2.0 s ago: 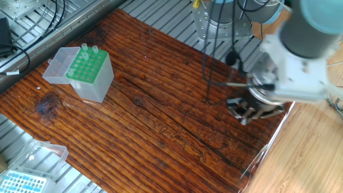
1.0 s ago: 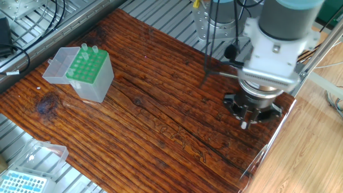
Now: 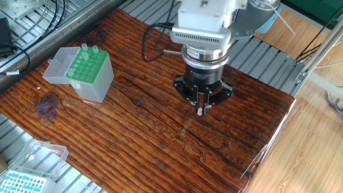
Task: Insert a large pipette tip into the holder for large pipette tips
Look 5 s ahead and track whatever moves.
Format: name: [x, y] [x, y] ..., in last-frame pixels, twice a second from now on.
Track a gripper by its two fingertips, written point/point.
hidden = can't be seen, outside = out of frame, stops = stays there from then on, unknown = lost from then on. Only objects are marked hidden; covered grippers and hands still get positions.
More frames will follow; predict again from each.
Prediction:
large translucent pipette tip: [203, 108] [207, 109] [205, 109] [187, 104] [168, 98] [147, 91] [126, 85] [104, 78] [99, 74] [99, 75] [92, 74]
gripper: [205, 109]/[204, 109] [210, 111]/[209, 111] [208, 109]/[207, 109] [176, 99]/[176, 99] [153, 86]/[153, 86] [156, 92]/[156, 91] [134, 87]/[134, 87] [104, 73]/[104, 73] [89, 61]/[89, 61] [90, 61]/[90, 61] [85, 64]/[85, 64]

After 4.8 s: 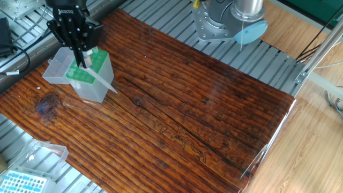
large translucent pipette tip: [98, 78] [82, 67] [73, 56] [66, 45] [60, 44] [55, 50] [56, 51] [58, 51] [56, 51] [58, 49] [64, 46]
gripper: [87, 64]/[87, 64] [72, 57]/[71, 57] [63, 40]/[62, 40] [58, 29]/[57, 29] [49, 27]/[49, 27] [46, 35]/[45, 35] [45, 37]/[45, 37] [48, 37]/[48, 37] [44, 37]/[44, 37] [47, 36]/[47, 36] [53, 32]/[53, 32]

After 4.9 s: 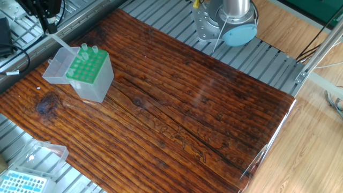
large translucent pipette tip: [64, 46] [64, 49] [63, 51] [63, 54] [63, 56] [64, 58] [64, 60] [65, 61] [65, 62] stops
gripper: [53, 33]/[52, 33] [52, 31]/[51, 31] [51, 38]/[51, 38] [51, 40]/[51, 40] [52, 43]/[51, 43] [53, 46]/[53, 46] [53, 47]/[53, 47] [53, 48]/[53, 48] [54, 49]/[54, 49] [56, 50]/[56, 50] [57, 51]/[57, 51]

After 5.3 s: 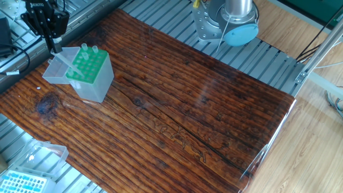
large translucent pipette tip: [68, 64] [70, 65] [74, 66] [78, 67] [77, 73] [74, 81] stops
clear tip holder with green rack: [84, 73] [84, 73] [84, 73] [85, 72] [82, 74] [76, 76] stops
gripper: [58, 52]/[58, 52] [61, 54]/[60, 54] [65, 57]/[65, 57] [69, 57]/[69, 57] [75, 58]/[67, 57] [79, 57]/[67, 56] [80, 57]/[69, 55] [74, 55]/[70, 54] [66, 53]/[65, 53] [64, 53]/[64, 53] [63, 58]/[62, 57]

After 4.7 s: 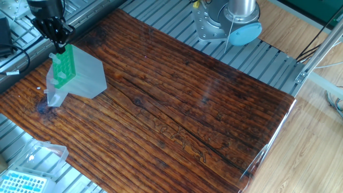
large translucent pipette tip: [74, 81] [74, 81] [76, 81] [77, 81] [81, 80] [84, 80] [86, 79] [88, 79] [91, 79] [97, 78] [100, 78]
clear tip holder with green rack: [76, 76] [76, 76] [76, 76] [77, 75] [78, 75] [79, 74] [80, 73] [80, 73] [81, 73] [85, 72] [86, 71]
gripper: [64, 54]/[63, 54] [62, 59]/[62, 58] [64, 60]/[63, 60] [68, 60]/[68, 60] [71, 59]/[71, 59] [76, 59]/[76, 58] [82, 57]/[81, 57] [86, 57]/[86, 57] [90, 58]/[89, 58] [96, 56]/[95, 56] [100, 55]/[100, 55]

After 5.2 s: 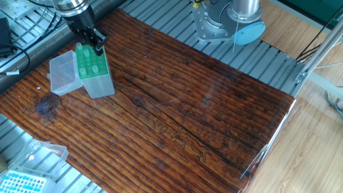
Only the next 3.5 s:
gripper: [101, 55]/[101, 55] [96, 55]/[96, 54] [83, 61]/[83, 61] [75, 67]/[75, 66] [74, 66]/[73, 66] [70, 64]/[69, 64] [68, 67]/[68, 67] [100, 86]/[100, 86]

